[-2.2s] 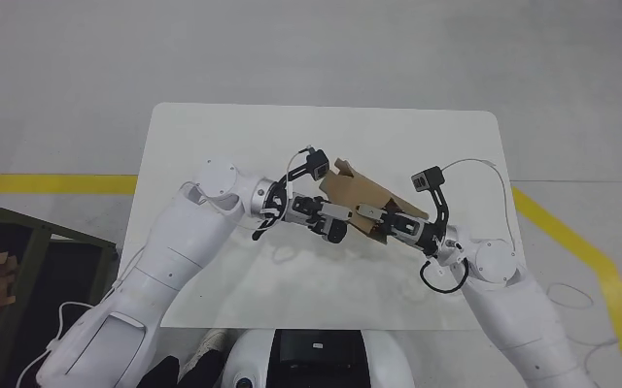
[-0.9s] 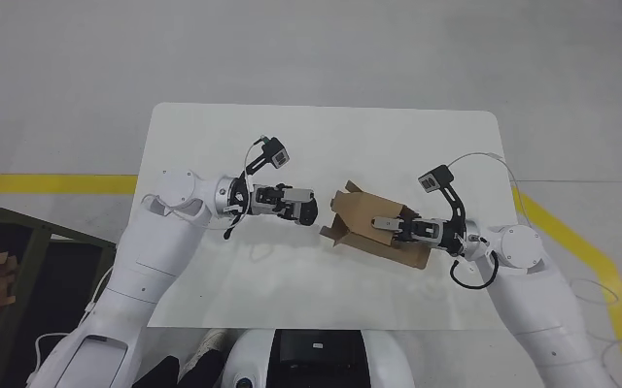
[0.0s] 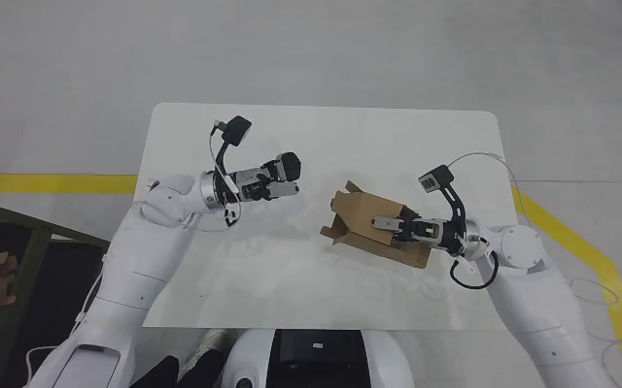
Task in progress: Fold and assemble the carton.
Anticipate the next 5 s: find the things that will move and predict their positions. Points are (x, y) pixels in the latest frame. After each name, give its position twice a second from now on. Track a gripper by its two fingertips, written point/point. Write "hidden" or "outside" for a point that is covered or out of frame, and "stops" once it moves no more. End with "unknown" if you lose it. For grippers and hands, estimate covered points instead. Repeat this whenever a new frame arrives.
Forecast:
brown cardboard carton: (374, 225) (374, 225) (374, 225) (374, 225) (374, 225) (370, 231) (365, 238) (361, 243) stops
robot's left gripper: (300, 163)/(296, 189) (295, 162)/(296, 199) (294, 169)/(302, 213) (299, 186)/(310, 248) (294, 194)/(294, 259) (307, 209)/(305, 273) (329, 225)/(318, 293) (334, 227)/(320, 296) (335, 228)/(320, 298) (333, 226)/(321, 295) (335, 237)/(327, 280)
robot's right gripper: (371, 221)/(371, 221) (371, 221)/(371, 221) (371, 221)/(371, 221) (371, 221)/(371, 221) (371, 221)/(371, 221) (367, 226)/(367, 226) (360, 234)/(360, 234) (352, 243)/(352, 243) stops

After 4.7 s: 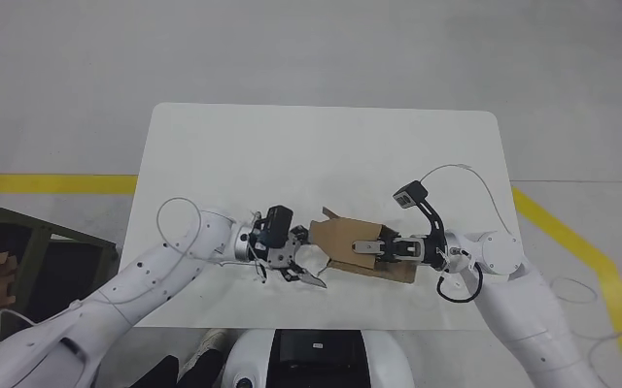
brown cardboard carton: (361, 247) (360, 247) (360, 247) (361, 248) (361, 249) (360, 249) (360, 248) (355, 262) (349, 268) stops
robot's left gripper: (335, 232)/(324, 289) (334, 239)/(328, 275) (334, 233)/(329, 267) (337, 239)/(334, 257) (341, 244)/(338, 259) (344, 248)/(341, 263) (335, 232)/(332, 253) (299, 186)/(299, 237) (304, 175)/(310, 230) (318, 189)/(319, 248) (325, 192)/(325, 252)
robot's right gripper: (352, 246)/(352, 246) (352, 247)/(352, 247) (354, 249)/(354, 249) (354, 251)/(354, 251) (353, 251)/(353, 251) (352, 250)/(352, 250) (353, 250)/(353, 250) (352, 259)/(352, 258) (341, 280)/(341, 280) (344, 265)/(344, 265) (342, 268)/(342, 268)

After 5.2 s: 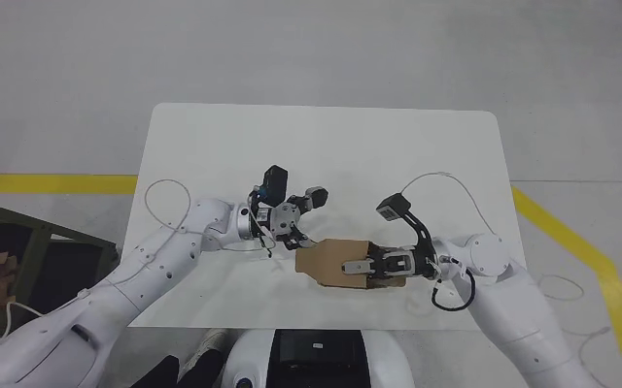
brown cardboard carton: (348, 264) (358, 249) (359, 245) (351, 249) (356, 244) (365, 242) (358, 247) (357, 251) stops
robot's left gripper: (327, 192)/(327, 252) (316, 188)/(317, 248) (316, 194)/(317, 256) (327, 194)/(326, 258) (321, 189)/(322, 253) (307, 185)/(309, 253) (305, 178)/(314, 238) (305, 180)/(311, 239) (310, 179)/(315, 238) (310, 179)/(315, 238) (316, 182)/(320, 241)
robot's right gripper: (342, 268)/(342, 268) (352, 250)/(352, 251) (352, 246)/(352, 246) (343, 250)/(343, 250) (350, 243)/(350, 243) (355, 241)/(355, 241) (349, 247)/(349, 247) (347, 253)/(347, 253) (346, 254)/(345, 254) (344, 258)/(344, 258) (344, 258)/(344, 258)

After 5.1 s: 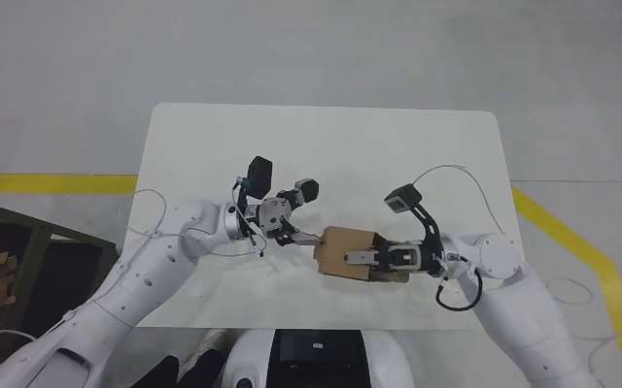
brown cardboard carton: (356, 255) (358, 255) (355, 257) (353, 259) (353, 257) (350, 254) (342, 248) (340, 244) stops
robot's left gripper: (317, 184)/(321, 244) (320, 192)/(323, 250) (328, 196)/(330, 256) (329, 195)/(330, 255) (314, 194)/(317, 254) (307, 215)/(307, 278) (312, 213)/(313, 275) (321, 212)/(320, 273) (325, 209)/(324, 269) (327, 209)/(327, 269) (330, 211)/(329, 271)
robot's right gripper: (344, 257)/(344, 257) (347, 257)/(347, 257) (343, 260)/(343, 260) (341, 261)/(341, 261) (344, 256)/(344, 256) (332, 253)/(332, 253) (323, 248)/(323, 248) (329, 234)/(329, 243) (368, 223)/(357, 234) (375, 245)/(365, 254) (365, 236)/(352, 248)

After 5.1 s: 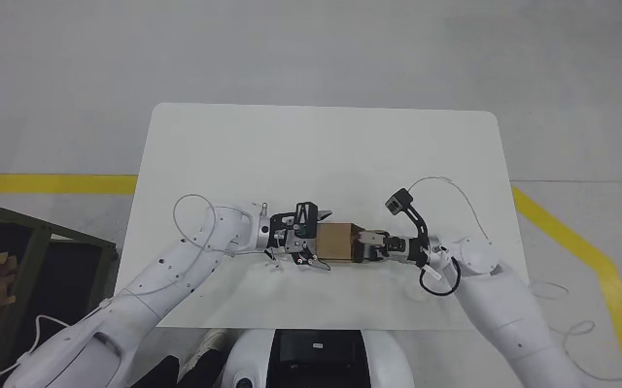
robot's right gripper: (362, 236)/(349, 249) (355, 234)/(342, 248) (357, 233)/(343, 246) (382, 230)/(369, 239) (366, 237)/(358, 240) (366, 245)/(359, 247) (365, 244)/(353, 250) (357, 240)/(345, 249) (351, 242)/(338, 252) (349, 242)/(337, 252) (375, 229)/(367, 239)

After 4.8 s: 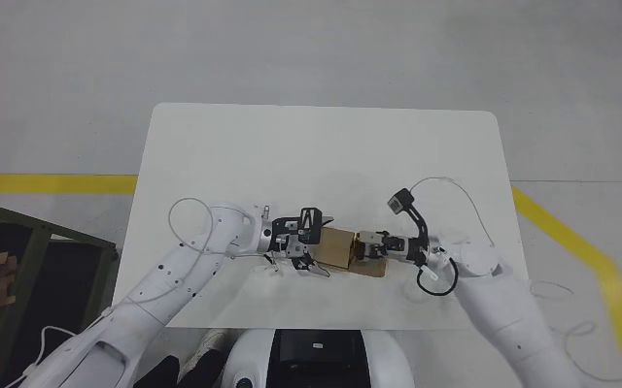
brown cardboard carton: (344, 251) (346, 252) (346, 252) (344, 253) (342, 254) (341, 253) (341, 252) (338, 254) (333, 253) stops
robot's right gripper: (360, 235)/(350, 246) (393, 235)/(391, 242) (387, 253)/(384, 261) (381, 254)/(375, 264) (376, 258)/(365, 270) (379, 260)/(373, 274) (376, 255)/(362, 271) (366, 252)/(358, 265) (363, 243)/(350, 257) (355, 247)/(347, 256) (343, 256)/(343, 259)

